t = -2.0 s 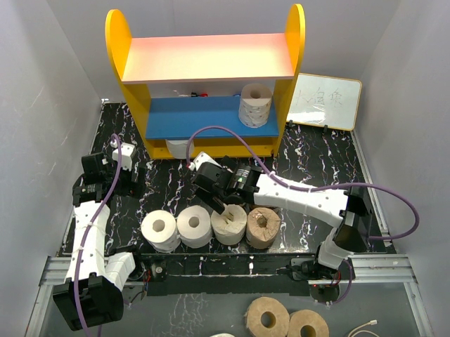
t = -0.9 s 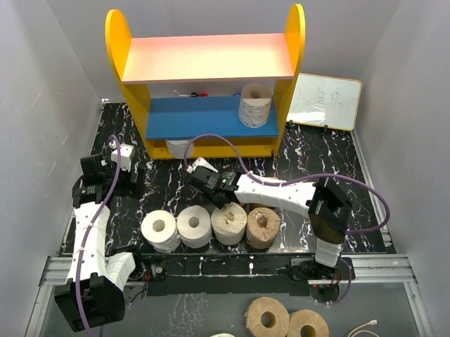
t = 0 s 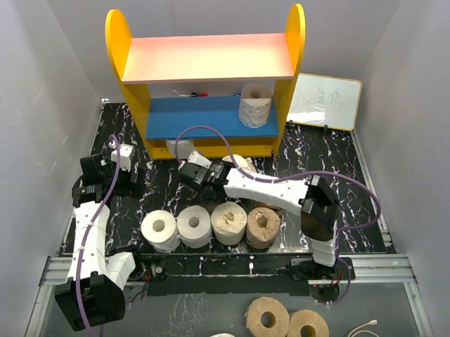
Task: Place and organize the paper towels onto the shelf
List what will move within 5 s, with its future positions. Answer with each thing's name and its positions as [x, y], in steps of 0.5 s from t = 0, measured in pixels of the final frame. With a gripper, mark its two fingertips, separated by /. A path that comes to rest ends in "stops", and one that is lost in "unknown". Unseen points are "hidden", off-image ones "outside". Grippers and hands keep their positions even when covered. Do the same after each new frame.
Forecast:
cream paper-wrapped roll with brown base: [235, 176] [232, 162] [229, 143] [231, 99] [248, 63] [261, 42] [255, 48] [251, 44] [248, 41] [246, 38] [245, 36]
robot's left gripper: [123, 182]/[146, 187] [124, 183]/[146, 188] [126, 185]/[148, 190] [126, 185]/[148, 191] [127, 186]/[149, 191] [128, 188]/[150, 193] stops
robot's right gripper: [230, 182]/[232, 180] [227, 168]/[228, 165] [218, 146]/[221, 143] [216, 105]/[219, 102] [267, 57]/[272, 55] [245, 52]/[249, 50] [242, 55]/[246, 53] [238, 55]/[249, 50] [238, 36]/[258, 30] [206, 18]/[234, 5] [187, 103]/[217, 82]

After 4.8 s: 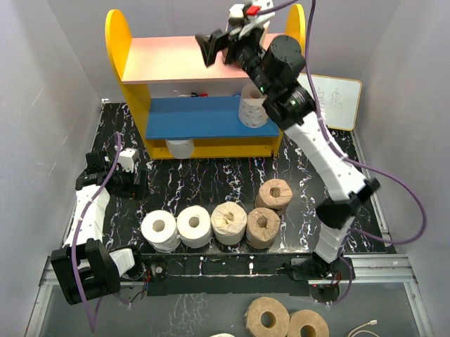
plain white paper roll: [195, 226] [195, 226] [195, 226] [195, 226] [195, 226] [195, 226] [195, 226] [195, 225] [199, 214] [210, 185] [205, 167]
robot's left gripper: [130, 190]/[150, 194] [124, 190]/[146, 191] [118, 183]/[141, 185] [119, 185]/[141, 186] [119, 186]/[141, 187] stops
robot's right gripper: [197, 34]/[227, 19] [210, 158]/[237, 140] [216, 171]/[242, 157] [218, 225]/[233, 204] [200, 249]/[206, 221] [193, 249]/[193, 222] [193, 237]/[193, 214] [193, 241]/[192, 221] [196, 228]/[196, 220] [210, 189]/[211, 181] [203, 173]/[204, 165]

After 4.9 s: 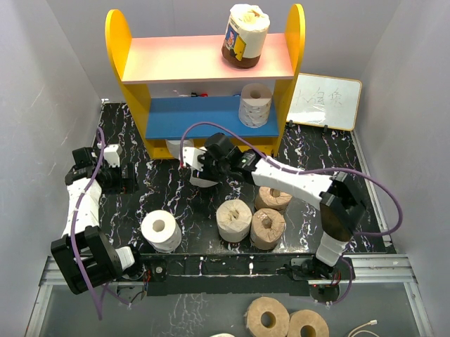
plain white paper roll: [205, 168] [208, 163] [207, 155] [205, 149] [209, 147] [210, 148] [210, 147] [210, 147] stops
robot's right gripper: [205, 173]/[206, 165] [204, 167]/[205, 160] [203, 157]/[205, 150] [203, 151]/[205, 145] [203, 150]/[207, 140] [197, 160]/[204, 137] [191, 147]/[198, 123] [212, 154]/[215, 131] [212, 162]/[213, 140] [213, 159]/[214, 139] [215, 148]/[216, 130]

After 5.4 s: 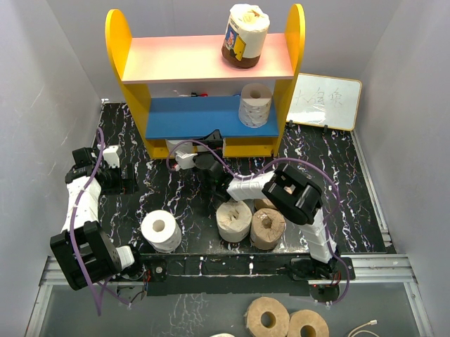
white dotted paper roll: [161, 231] [161, 231] [161, 231] [161, 231] [161, 231] [161, 231] [164, 236] [165, 237] [165, 237] [166, 235] [173, 234]
robot's left gripper: [118, 191]/[140, 190] [118, 191]/[140, 190] [121, 179]/[140, 183] [160, 195]/[167, 213] [161, 204]/[171, 223] [157, 215]/[166, 237] [163, 221]/[167, 241] [167, 200]/[174, 222] [161, 210]/[166, 233] [161, 214]/[165, 228] [171, 221]/[172, 224]
robot's right gripper: [215, 147]/[216, 130] [214, 147]/[215, 131] [203, 156]/[217, 133] [211, 181]/[232, 161] [210, 176]/[234, 158] [218, 167]/[243, 151] [229, 157]/[257, 142] [228, 159]/[255, 144] [229, 159]/[257, 144] stops

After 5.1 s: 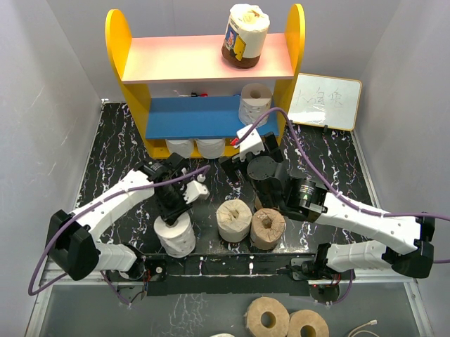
white dotted paper roll: [174, 234] [194, 185] [193, 154] [183, 133] [179, 117] [182, 116] [186, 114] stops
robot's left gripper: [171, 221]/[172, 224] [183, 182]/[186, 184] [191, 145]/[195, 144] [175, 142]/[178, 140] [171, 130]/[173, 126] [176, 128]/[178, 124] [176, 130]/[181, 117] [178, 129]/[187, 105] [168, 135]/[182, 113] [165, 157]/[187, 169] [153, 176]/[171, 193]
robot's right gripper: [233, 157]/[260, 143] [244, 153]/[274, 139] [250, 152]/[281, 140] [256, 152]/[287, 141] [254, 153]/[285, 141] [254, 153]/[285, 141] [253, 153]/[284, 142] [256, 153]/[287, 142] [256, 155]/[287, 141] [245, 190]/[266, 168] [229, 242]/[239, 213]

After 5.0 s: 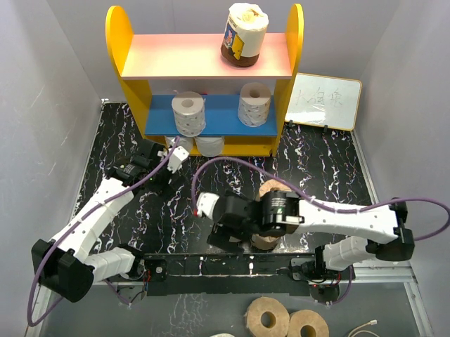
cream paper-wrapped roll: [233, 221] [233, 221] [233, 221] [233, 221] [233, 221] [232, 218] [220, 190] [210, 151] [174, 103] [214, 50] [270, 29]
robot's left gripper: [152, 176]/[170, 193] [134, 187]/[155, 201] [135, 188]/[156, 201] [135, 191]/[156, 204] stops
robot's right gripper: [229, 243]/[238, 213] [233, 240]/[237, 214] [229, 239]/[231, 217] [232, 238]/[234, 219] [233, 232]/[234, 223] [231, 225]/[231, 225] [215, 198]/[215, 197] [201, 150]/[201, 149] [167, 111]/[167, 110] [209, 60]/[209, 60] [281, 33]/[282, 32]

